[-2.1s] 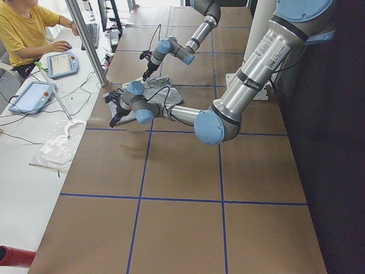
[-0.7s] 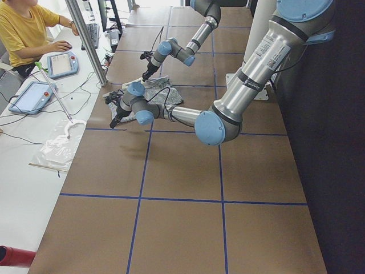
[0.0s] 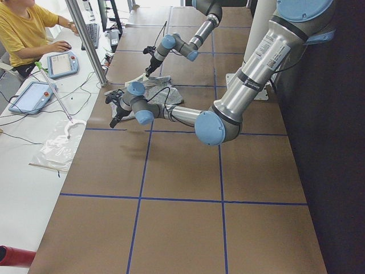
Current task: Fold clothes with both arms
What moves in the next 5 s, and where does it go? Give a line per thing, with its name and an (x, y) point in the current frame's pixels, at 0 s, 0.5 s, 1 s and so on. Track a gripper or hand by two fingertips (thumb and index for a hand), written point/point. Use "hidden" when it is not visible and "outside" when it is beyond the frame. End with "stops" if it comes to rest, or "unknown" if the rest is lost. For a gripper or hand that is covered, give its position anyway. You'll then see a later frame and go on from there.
striped shirt: (146, 96) (151, 91) (156, 87) (160, 82) stops
robot's right gripper: (148, 78)/(148, 78) (162, 69)/(162, 68) (172, 69)/(172, 69) (174, 68)/(176, 63) (184, 70)/(182, 62) (191, 74)/(187, 65) (190, 73)/(188, 69) (190, 74)/(188, 70) stops

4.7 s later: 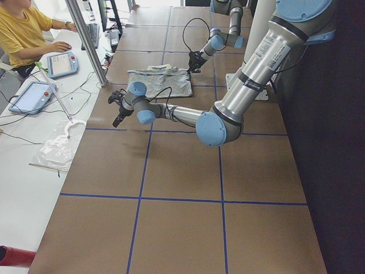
hand on the right: (78, 31)/(84, 30) (78, 31)/(84, 30) (78, 31)/(85, 29) (78, 31)/(88, 28) (79, 31)/(89, 27) (79, 31)/(89, 27) (79, 30)/(89, 26) (81, 28)/(90, 25) (83, 25)/(90, 23) stops
robot's left gripper: (116, 126)/(124, 117) (115, 126)/(124, 117) (115, 126)/(124, 117) (116, 126)/(124, 117) (116, 126)/(124, 117) (116, 125)/(124, 116) (117, 124)/(125, 115) (120, 123)/(129, 114) stops
robot's right gripper: (188, 75)/(188, 74) (187, 73)/(187, 73) (186, 68)/(186, 68) (189, 63)/(188, 63) (189, 64)/(188, 59) (183, 62)/(180, 54) (181, 65)/(179, 58) (183, 67)/(181, 63) (185, 68)/(183, 65) (183, 66)/(182, 65) (180, 67)/(179, 66)

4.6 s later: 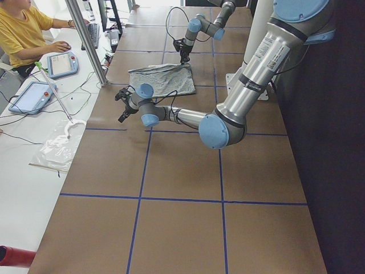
hand on the right: (83, 25)/(90, 23) (83, 25)/(90, 23) (83, 25)/(90, 23) (83, 25)/(89, 23) (83, 25)/(89, 23) (67, 23)/(70, 22) (27, 17)/(24, 20) (19, 13)/(14, 16) (24, 10)/(19, 13) (50, 16)/(50, 17) (76, 23)/(81, 21)
robot's left gripper: (121, 121)/(130, 112) (121, 121)/(130, 112) (121, 121)/(130, 112) (121, 121)/(130, 112) (121, 120)/(130, 111) (121, 120)/(130, 111) (133, 107)/(140, 96) (168, 91)/(170, 78) (193, 91)/(191, 80) (196, 93)/(193, 86) (195, 93)/(192, 86)
robot's right gripper: (182, 66)/(182, 65) (179, 68)/(179, 66) (179, 67)/(179, 67) (179, 66)/(179, 66) (181, 63)/(181, 63) (181, 64)/(180, 60) (177, 58)/(175, 52) (177, 51)/(177, 48) (174, 48)/(177, 47) stops

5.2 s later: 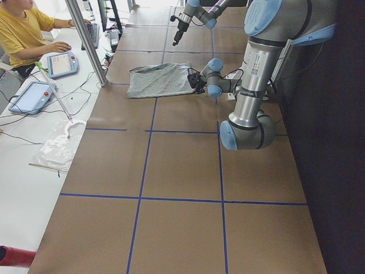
robot's left gripper: (194, 93)/(192, 86) (193, 92)/(191, 86) (193, 93)/(190, 87) (193, 93)/(190, 87) (193, 93)/(190, 87) (193, 94)/(190, 87) (192, 93)/(190, 88) (191, 90)/(191, 90) (191, 89)/(191, 89) (189, 89)/(189, 89) (188, 89)/(188, 88)
robot's right gripper: (173, 48)/(176, 47) (173, 48)/(176, 47) (173, 48)/(176, 47) (173, 48)/(176, 47) (173, 48)/(176, 47) (173, 48)/(176, 47) (173, 48)/(176, 47) (173, 48)/(176, 47) (171, 49)/(175, 48) (175, 57)/(180, 55) (184, 66)/(189, 62)

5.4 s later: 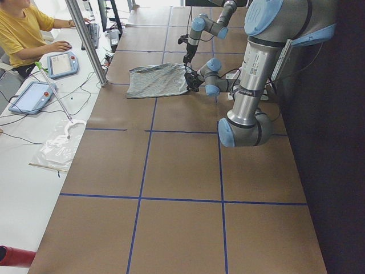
robot's left gripper: (188, 89)/(188, 88) (188, 89)/(187, 88) (188, 88)/(187, 88) (187, 86)/(187, 85) (187, 84)/(187, 84) (187, 84)/(186, 83) (186, 84)/(186, 84) (186, 84)/(186, 84) (186, 85)/(186, 84) (186, 82)/(186, 82) (193, 67)/(193, 67)
robot's right gripper: (186, 68)/(189, 64) (184, 71)/(188, 67) (184, 73)/(188, 69) (185, 74)/(188, 70) (185, 74)/(189, 70) (185, 74)/(188, 70) (185, 73)/(188, 70) (185, 72)/(187, 70) (186, 71)/(186, 71) (186, 67)/(187, 66) (194, 53)/(195, 52)

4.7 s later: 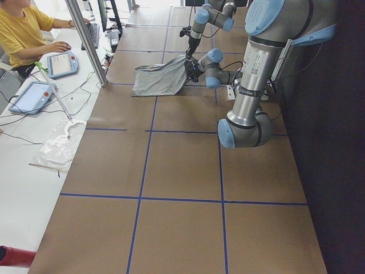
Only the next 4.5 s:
robot's left gripper: (188, 77)/(188, 77) (196, 63)/(196, 63) (180, 62)/(180, 62) (162, 64)/(161, 64) (153, 77)/(153, 77) (151, 88)/(151, 88) (152, 89)/(153, 83) (153, 92)/(156, 81) stops
robot's right gripper: (189, 60)/(189, 60) (196, 50)/(197, 50) (191, 50)/(191, 49) (176, 54)/(176, 54) (165, 66)/(165, 65) (163, 69)/(163, 69) (159, 68)/(161, 65) (156, 69)/(161, 62) (164, 69)/(168, 61) (176, 68)/(178, 60)

